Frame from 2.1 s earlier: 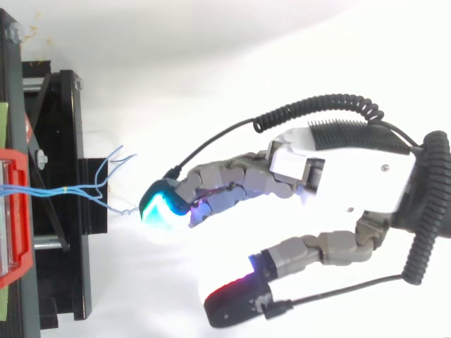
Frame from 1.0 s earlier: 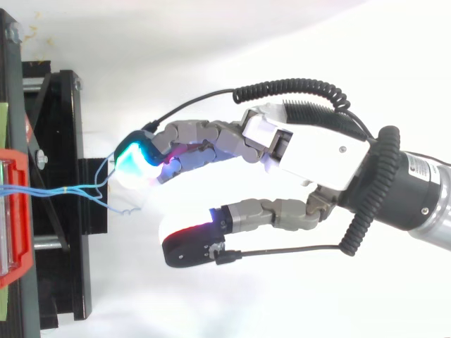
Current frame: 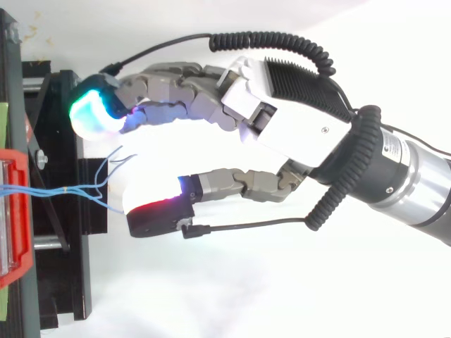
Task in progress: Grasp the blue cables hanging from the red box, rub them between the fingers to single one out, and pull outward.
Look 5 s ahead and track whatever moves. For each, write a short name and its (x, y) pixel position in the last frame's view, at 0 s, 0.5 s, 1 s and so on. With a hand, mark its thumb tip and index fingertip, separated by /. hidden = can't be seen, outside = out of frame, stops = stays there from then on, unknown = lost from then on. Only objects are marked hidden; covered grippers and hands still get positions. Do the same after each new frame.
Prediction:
blue cables: (69, 189) (68, 191) (65, 200) (62, 209) (64, 219) (69, 225) (74, 224) (77, 225) (79, 221) (81, 211) (77, 216)
robot hand: (125, 202)/(85, 137) (118, 228)/(77, 166) (117, 256)/(80, 201) (97, 278)/(58, 228) (94, 286)/(60, 244) (92, 291)/(62, 255) (96, 297)/(71, 268) (104, 308)/(88, 285) (114, 281)/(102, 266) (122, 249)/(115, 242) (96, 268)/(87, 258)

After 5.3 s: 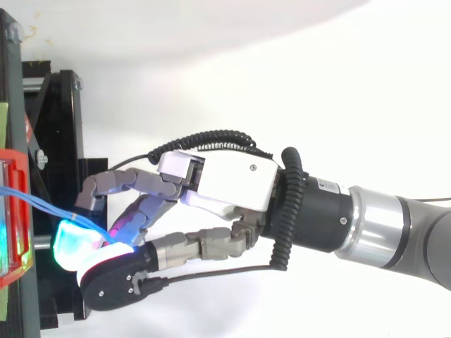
blue cables: (75, 218) (75, 216) (76, 214) (77, 211) (80, 203) (80, 190) (80, 193) (88, 209) (88, 218) (79, 223) (77, 220)
robot hand: (80, 279)/(70, 268) (74, 269)/(69, 261) (69, 260)/(69, 255) (65, 248)/(70, 247) (69, 227)/(76, 234) (69, 199)/(79, 211) (65, 210)/(72, 215) (86, 243)/(86, 236) (91, 257)/(94, 248) (73, 264)/(78, 254) (72, 264)/(71, 248)

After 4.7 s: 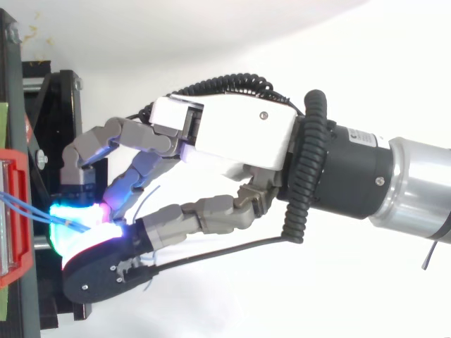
blue cables: (75, 225) (79, 216) (79, 220) (71, 229) (71, 230) (75, 222) (79, 213) (80, 213) (78, 215) (80, 205) (82, 195)
robot hand: (65, 267)/(70, 255) (77, 263)/(71, 244) (77, 263)/(75, 248) (53, 277)/(51, 264) (50, 279)/(47, 266) (63, 268)/(62, 261) (79, 255)/(80, 254) (77, 254)/(80, 256) (72, 261)/(73, 261) (75, 237)/(79, 244) (83, 209)/(89, 224)

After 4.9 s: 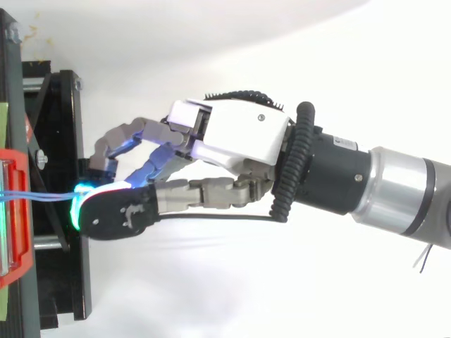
blue cables: (82, 195) (83, 194) (80, 201) (79, 201) (82, 201) (82, 197) (84, 191) (86, 184) (86, 180) (88, 183) (89, 184)
robot hand: (80, 211)/(87, 227) (94, 199)/(98, 213) (64, 225)/(69, 228) (57, 227)/(63, 229) (69, 241)/(69, 234) (58, 205)/(73, 219) (58, 198)/(73, 213) (58, 191)/(73, 207) (66, 193)/(79, 204) (84, 222)/(80, 208) (69, 203)/(80, 206)

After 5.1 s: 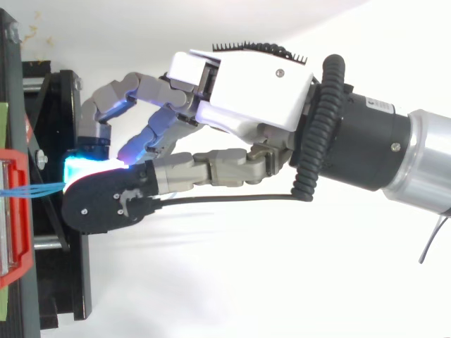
blue cables: (89, 184) (89, 185) (89, 188) (90, 192) (89, 199) (87, 208) (87, 210) (87, 210) (89, 208) (95, 208) (104, 204)
robot hand: (65, 196)/(80, 206) (73, 214)/(80, 208) (71, 211)/(82, 210) (69, 208)/(83, 213) (73, 215)/(83, 215) (84, 232)/(80, 216) (94, 241)/(79, 216) (88, 232)/(79, 216) (70, 212)/(79, 215) (74, 213)/(86, 216) (101, 210)/(113, 212)

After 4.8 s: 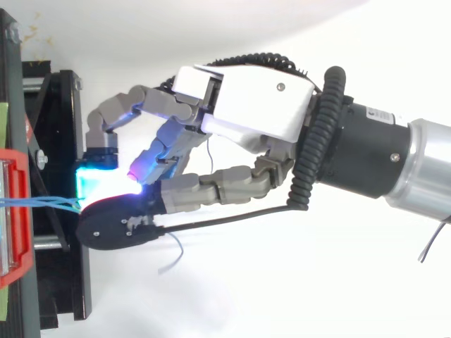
blue cables: (100, 206) (110, 201) (112, 209) (109, 230) (112, 229) (117, 202) (122, 174) (131, 166) (133, 179) (123, 197) (123, 198)
robot hand: (80, 214)/(93, 217) (132, 205)/(143, 204) (161, 213)/(171, 210) (160, 240)/(168, 236) (160, 236)/(168, 231) (159, 197)/(170, 191) (158, 158)/(172, 150) (168, 158)/(180, 148) (176, 179)/(186, 170) (167, 191)/(176, 181) (168, 192)/(176, 182)

